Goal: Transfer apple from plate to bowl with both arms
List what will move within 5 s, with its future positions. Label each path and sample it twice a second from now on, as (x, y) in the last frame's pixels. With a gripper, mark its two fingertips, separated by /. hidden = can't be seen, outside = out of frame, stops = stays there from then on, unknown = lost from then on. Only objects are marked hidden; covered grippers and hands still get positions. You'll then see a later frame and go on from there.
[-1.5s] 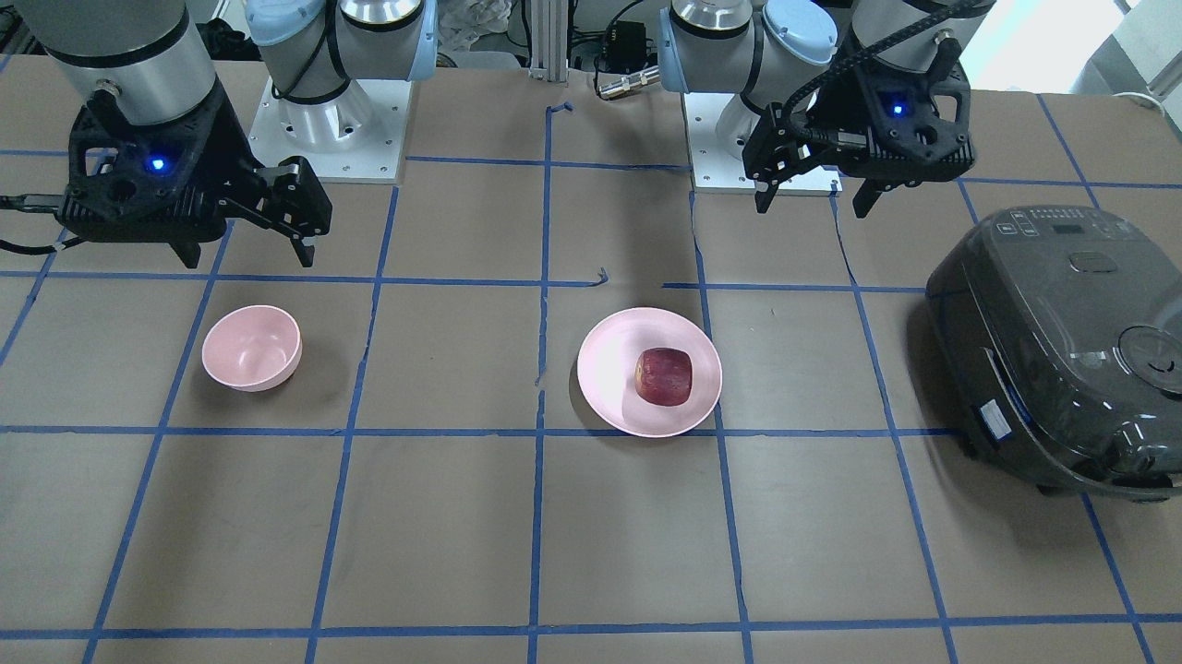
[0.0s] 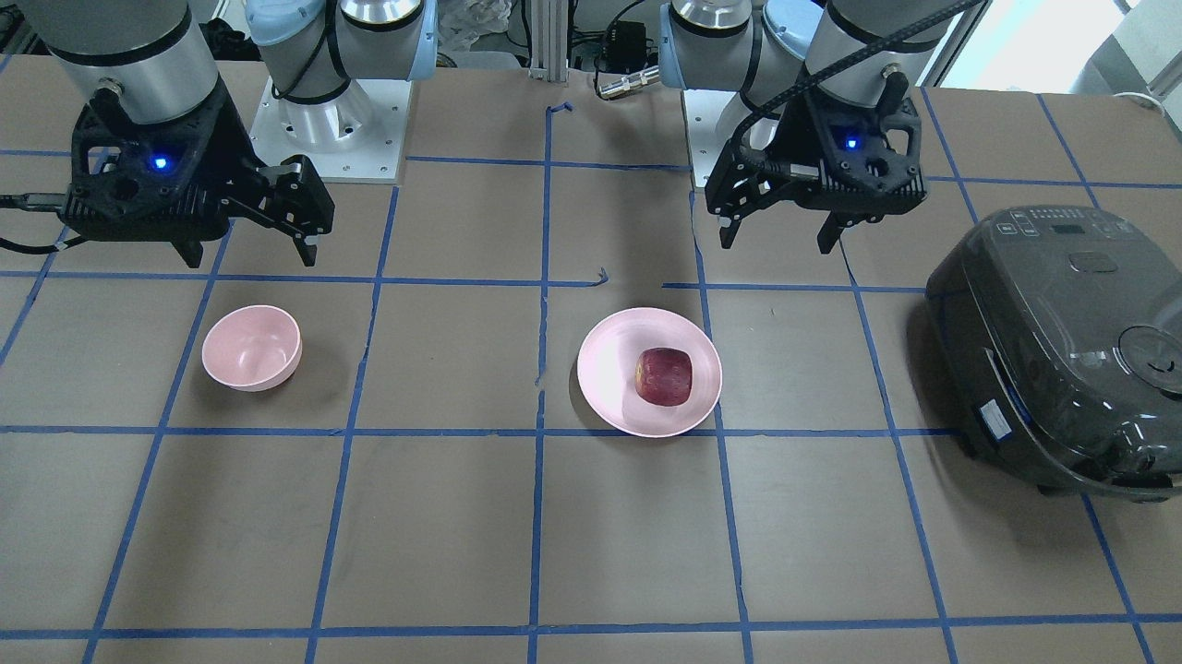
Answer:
dark red apple: (663, 376) (663, 376) (663, 376) (663, 376) (663, 376) (663, 376) (663, 376) hidden hidden hidden (619, 349)
robot's left gripper: (792, 274)/(704, 269) (734, 333)/(655, 328) (713, 366)/(644, 363) (700, 385)/(635, 382) (696, 386)/(633, 383) (688, 384)/(630, 381) (673, 381)/(625, 378) (665, 390)/(616, 385) (665, 401)/(608, 394) (651, 371)/(587, 362) (646, 356)/(580, 346)
robot's right gripper: (307, 257)/(203, 258) (306, 256)/(201, 257) (304, 254)/(200, 255) (305, 254)/(201, 255) (304, 269)/(199, 270) (309, 273)/(206, 270) (311, 274)/(208, 271) (311, 275)/(209, 272) (301, 277)/(199, 274) (203, 299)/(111, 299) (205, 350)/(138, 347)

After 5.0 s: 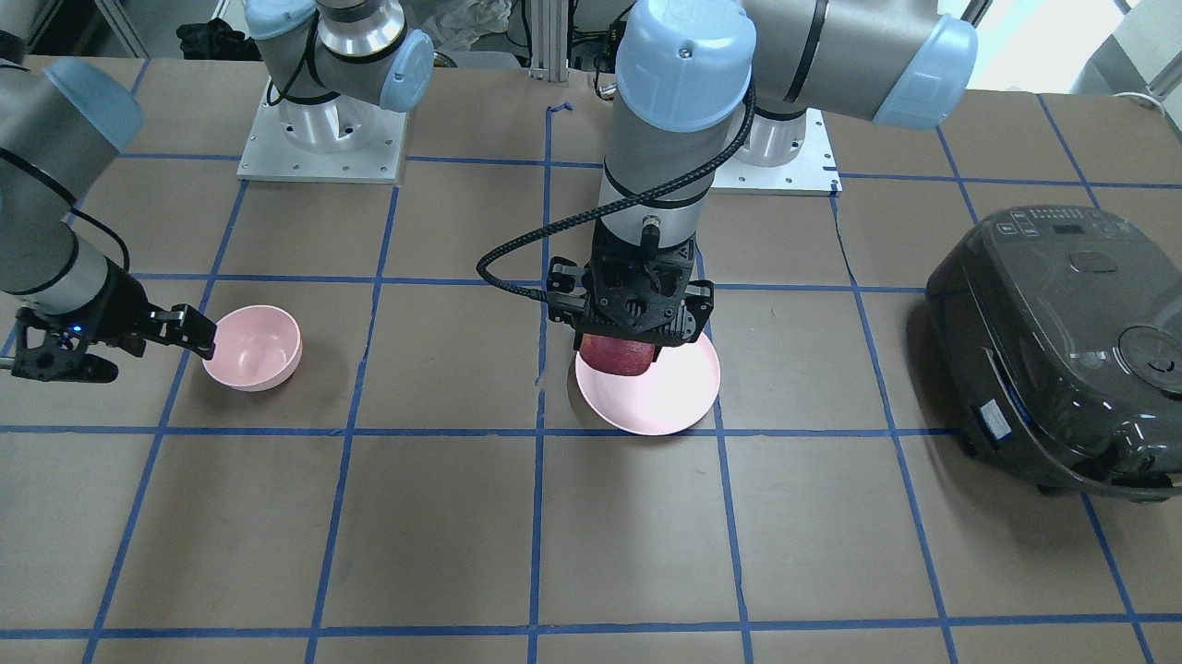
dark red apple: (619, 349) (619, 351) (620, 353) (624, 352) (629, 348) (634, 344) (576, 354) (505, 368) (456, 379) (443, 387) (440, 390)
small pink bowl: (251, 347) (255, 355) (259, 363) (297, 370) (364, 375) (430, 381) stops
robot's left gripper: (646, 357)/(580, 346) (647, 361)/(580, 350) (647, 362)/(581, 351) (646, 361)/(580, 350) (653, 359)/(587, 348) (662, 353)/(596, 342) (634, 355)/(569, 349) (528, 374)/(467, 378) (473, 380)/(414, 384) (465, 388)/(409, 391) (473, 390)/(408, 392)
robot's right gripper: (209, 351)/(143, 348) (246, 353)/(205, 352) (223, 362)/(220, 362) (256, 376)/(253, 376) (379, 385)/(376, 385) (410, 380)/(394, 381) (359, 380)/(293, 378) (277, 293)/(184, 284) (258, 248)/(157, 238) stops

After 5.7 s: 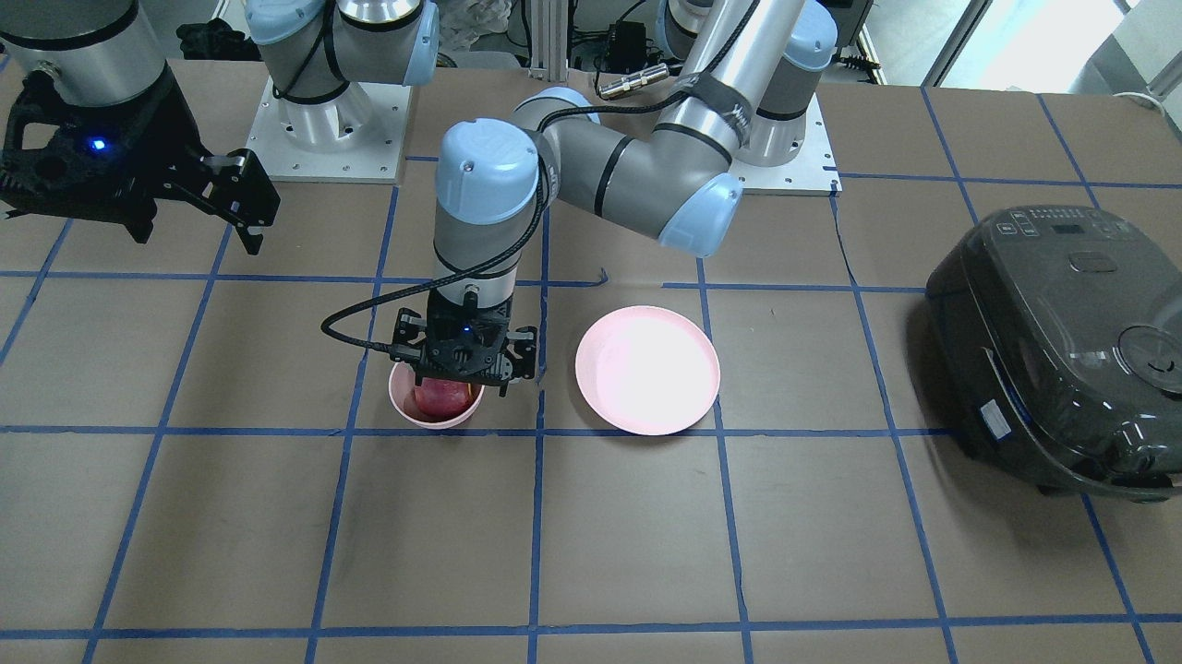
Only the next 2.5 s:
robot's left gripper: (500, 391)/(424, 380) (648, 354)/(560, 334) (796, 267)/(705, 255) (833, 253)/(743, 247) (839, 243)/(749, 239) (836, 240)/(746, 236)

